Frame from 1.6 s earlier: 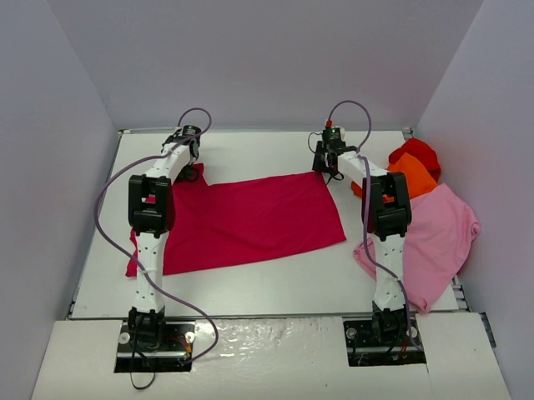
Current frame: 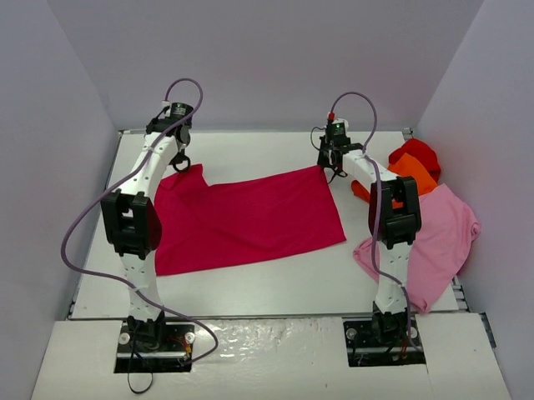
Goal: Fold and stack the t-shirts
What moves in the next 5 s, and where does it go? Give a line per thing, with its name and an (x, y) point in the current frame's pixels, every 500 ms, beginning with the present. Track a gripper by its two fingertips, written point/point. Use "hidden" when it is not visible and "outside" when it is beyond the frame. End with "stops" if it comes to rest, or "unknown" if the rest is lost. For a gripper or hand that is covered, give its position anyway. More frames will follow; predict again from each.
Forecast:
crimson t-shirt: (235, 221) (235, 220) (235, 220) (235, 220) (235, 221) (235, 220) (234, 220) (233, 225) (232, 228) (229, 230) (227, 233)
left gripper: (176, 165)/(181, 165) (178, 171)/(187, 170) (180, 176)/(194, 175) (183, 177)/(193, 176) (185, 175)/(189, 175) (180, 167)/(184, 167) (174, 158)/(179, 158) (158, 165)/(170, 163) (148, 171)/(165, 168) (148, 177)/(165, 174) (147, 182)/(165, 180)
right gripper: (319, 165)/(322, 167) (319, 165)/(322, 167) (319, 165)/(322, 167) (318, 166)/(322, 168) (318, 168)/(321, 169) (319, 171)/(322, 173) (320, 175)/(323, 177) (328, 185)/(331, 188) (331, 198)/(335, 200) (327, 213)/(331, 216) (323, 228)/(327, 231)

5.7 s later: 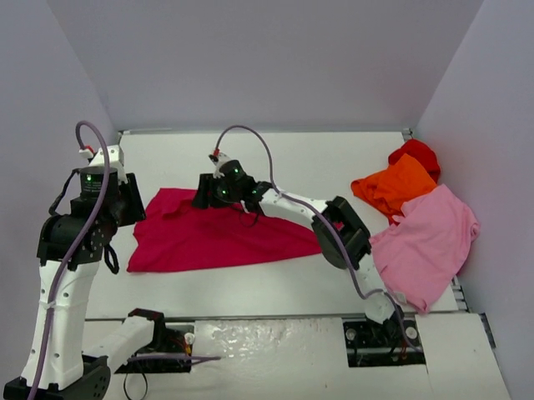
left gripper: (118, 226)/(143, 218) (133, 237)/(158, 232) (133, 242)/(157, 238) (133, 242)/(158, 238) (136, 246)/(160, 242) (148, 239)/(172, 234) (163, 230)/(186, 223) (172, 220)/(205, 219) (165, 207)/(210, 216) (172, 198)/(212, 206) (187, 192)/(218, 197)
right gripper: (193, 205)/(205, 208) (185, 202)/(200, 206) (182, 197)/(197, 200) (195, 190)/(201, 194) (198, 189)/(202, 193) (194, 180)/(198, 183) (190, 169)/(193, 172) (194, 165)/(198, 168) (201, 168)/(204, 171) (214, 172)/(223, 181) (240, 170)/(253, 184)

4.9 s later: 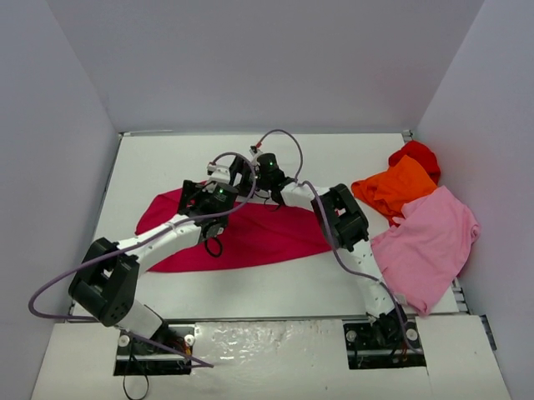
left gripper: (184, 193)/(215, 198) (196, 190)/(224, 194) (188, 188)/(214, 194) (186, 186)/(212, 193) (187, 184)/(210, 191) (200, 187)/(204, 188) (199, 181)/(204, 182) (199, 175)/(203, 176) (191, 179)/(195, 180) (181, 182)/(185, 183) (178, 183)/(182, 184)
right gripper: (227, 176)/(240, 190) (275, 153)/(286, 166) (290, 178)/(301, 188) (292, 182)/(303, 192) (292, 184)/(303, 193) (292, 184)/(303, 193) (292, 189)/(302, 198) (291, 195)/(302, 202) (261, 203)/(273, 217) (205, 219)/(220, 244) (188, 220)/(203, 246)

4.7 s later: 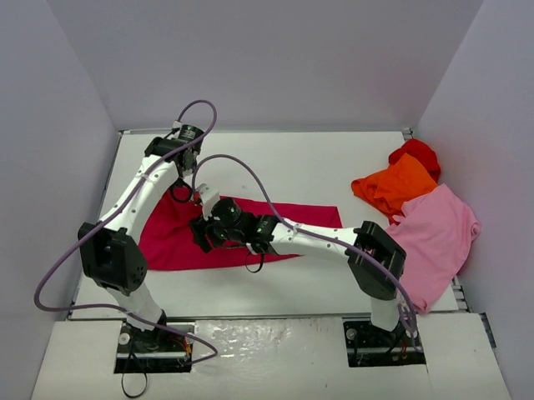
left gripper: (179, 183)/(183, 184) (177, 183)/(181, 183) (171, 182)/(175, 183) (167, 182)/(171, 182) (169, 184)/(173, 185) (163, 202)/(167, 203) (167, 216)/(171, 217) (170, 219)/(174, 220) (179, 193)/(183, 194) (183, 183)/(187, 184) (174, 195)/(184, 195)
right gripper: (190, 223)/(205, 252) (187, 219)/(202, 243) (177, 212)/(189, 236) (178, 210)/(185, 223) (190, 207)/(195, 212) (204, 195)/(208, 200) (206, 216)/(209, 221) (199, 233)/(202, 238) (196, 214)/(199, 219) (203, 201)/(206, 205) (204, 207)/(210, 220)

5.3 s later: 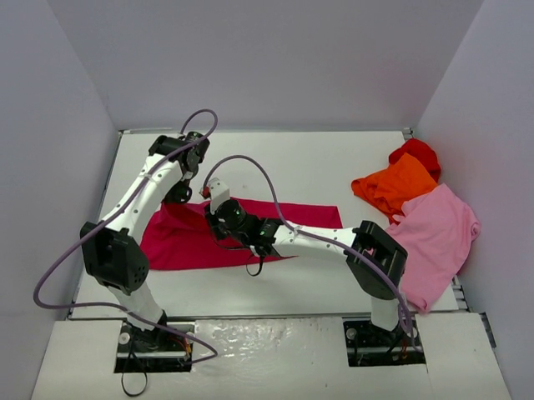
crimson t-shirt: (231, 234) (232, 235) (233, 235) (233, 234) (233, 234) (234, 234) (235, 234) (236, 236) (237, 236) (240, 238) (245, 239)
left gripper: (165, 202)/(182, 202) (167, 200)/(187, 205) (170, 200)/(193, 208) (178, 214)/(204, 219) (185, 228)/(214, 231) (196, 240)/(219, 240) (207, 244)/(215, 245) (200, 239)/(225, 243) (207, 240)/(217, 242) (201, 240)/(206, 241) (197, 233)/(201, 235)
right gripper: (205, 210)/(213, 233) (217, 204)/(224, 230) (231, 199)/(237, 229) (257, 213)/(263, 233) (283, 226)/(290, 237) (302, 235)/(308, 238) (307, 234)/(312, 236) (311, 233)/(317, 235) (314, 232)/(319, 235) (321, 230)/(326, 232) (328, 225)/(333, 227)

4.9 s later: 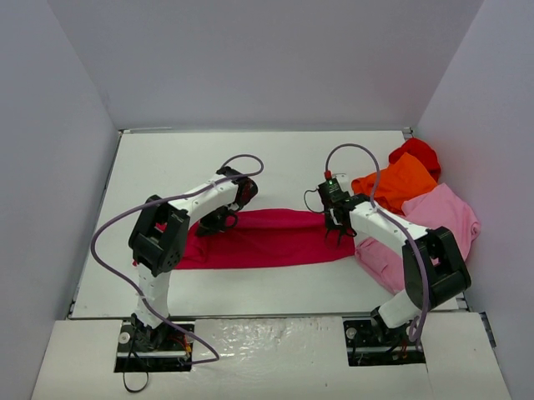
right gripper: (327, 227)/(332, 228) (331, 218)/(336, 220) (324, 226)/(329, 227) (326, 209)/(331, 210) (327, 222)/(332, 224) (324, 237)/(334, 237) (325, 229)/(340, 230) (333, 226)/(346, 229) (334, 223)/(347, 227) (338, 221)/(347, 224) (342, 219)/(347, 221)

